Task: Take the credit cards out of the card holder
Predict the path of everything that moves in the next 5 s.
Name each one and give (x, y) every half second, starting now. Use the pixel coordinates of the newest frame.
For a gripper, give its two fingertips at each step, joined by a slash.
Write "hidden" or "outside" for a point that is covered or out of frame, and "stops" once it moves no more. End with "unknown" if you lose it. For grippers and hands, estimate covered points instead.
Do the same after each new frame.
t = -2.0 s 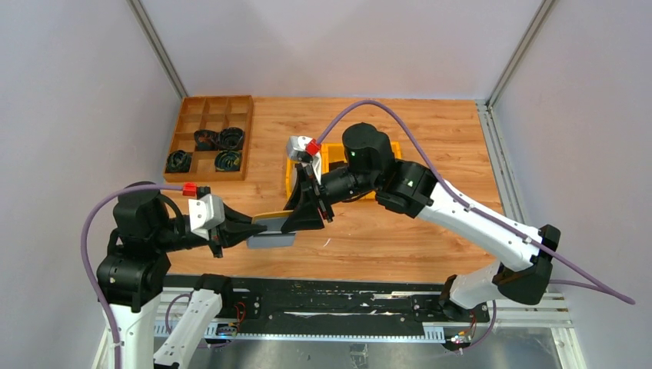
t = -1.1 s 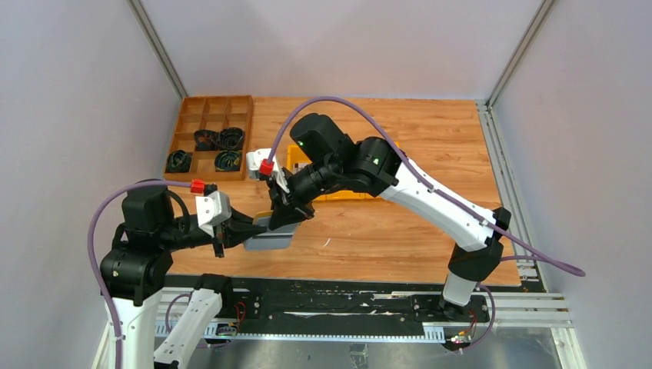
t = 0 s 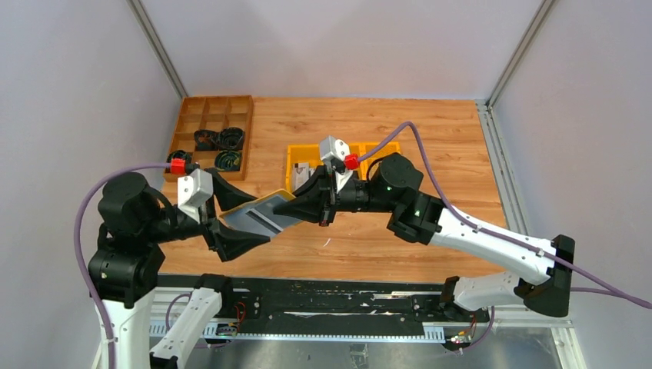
tan card holder with grey sleeves: (262, 214) (277, 201) (274, 192) (273, 184) (275, 184) (279, 189) (282, 192) (281, 194) (279, 195) (285, 202) (288, 204)
silver credit card with black stripe: (259, 223) (272, 208) (269, 200) (269, 186) (269, 186) (274, 190) (278, 194) (278, 196) (276, 198) (281, 203) (290, 206)
robot's left gripper: (264, 201)/(270, 235) (266, 196)/(270, 214) (266, 199)/(267, 206) (263, 178)/(265, 181) (260, 186)/(263, 187) (271, 195)/(273, 197) (274, 199)/(275, 201) (274, 202)/(276, 204) (273, 201)/(274, 204) (276, 208)/(277, 212) (277, 210)/(278, 213)
robot's right gripper: (273, 207)/(273, 206) (299, 186)/(299, 185) (292, 179)/(292, 179) (300, 172)/(306, 160) (302, 176)/(306, 169) (286, 193)/(285, 189) (290, 200)/(289, 196) (290, 203)/(290, 198) (282, 199)/(282, 199) (289, 206)/(289, 206) (299, 209)/(299, 209)

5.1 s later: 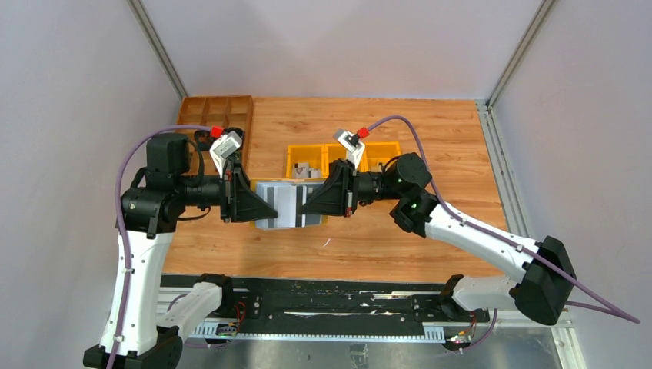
tan card holder with grey sleeves: (288, 204) (281, 191) (274, 187) (270, 191) (272, 202) (282, 215) (296, 231) (300, 220) stops
silver credit card with black stripe: (291, 206) (303, 194) (336, 172) (339, 164) (310, 171) (312, 179) (313, 180) hidden (313, 180) stops
robot's left gripper: (277, 209)/(278, 212) (269, 197)/(271, 200) (259, 190)/(261, 194) (256, 198)/(259, 201) (255, 207)/(257, 211) (265, 216)/(267, 220) (287, 227)/(288, 231) (293, 210)/(294, 227) (290, 210)/(294, 240) (221, 175)/(248, 184) (232, 174)/(257, 179)
robot's right gripper: (300, 209)/(300, 209) (311, 197)/(311, 197) (354, 170)/(354, 170) (346, 166)/(346, 166) (305, 171)/(310, 171) (315, 157)/(329, 154) (368, 162)/(390, 160) (373, 171)/(396, 170) (390, 165)/(416, 168) (458, 197)/(485, 213) (461, 193)/(486, 208)

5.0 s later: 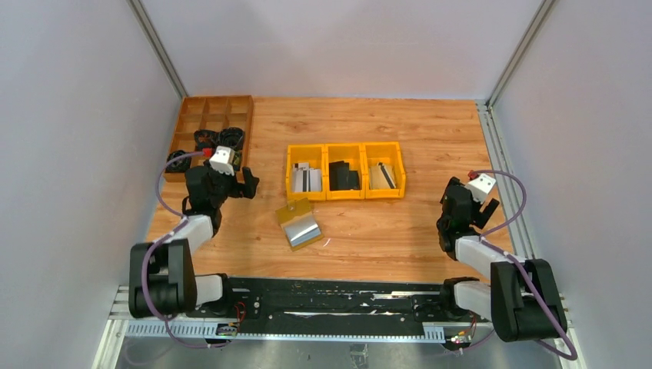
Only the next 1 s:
robot's right gripper: (460, 192)/(486, 207) (452, 186)/(478, 197) (437, 186)/(465, 190)

